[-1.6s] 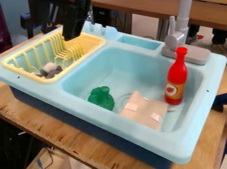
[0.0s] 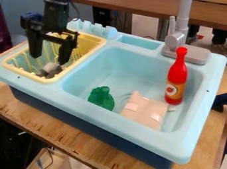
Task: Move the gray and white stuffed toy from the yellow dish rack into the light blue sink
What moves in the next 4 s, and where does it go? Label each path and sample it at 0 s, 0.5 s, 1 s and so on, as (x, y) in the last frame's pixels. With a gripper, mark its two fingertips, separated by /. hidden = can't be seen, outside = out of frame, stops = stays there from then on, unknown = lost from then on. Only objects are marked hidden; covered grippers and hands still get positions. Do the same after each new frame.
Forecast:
gray and white stuffed toy: (51, 72) (49, 73) (49, 72) (53, 56) (71, 38) (94, 56) (118, 74) (120, 79) (120, 82)
black robot gripper: (35, 56)/(63, 64) (35, 68)/(61, 72) (38, 69)/(58, 70) (41, 47)/(59, 50) (55, 24)/(75, 31) (81, 43)/(99, 50) (107, 62)/(123, 69) (107, 64)/(126, 72) (101, 52)/(126, 61)

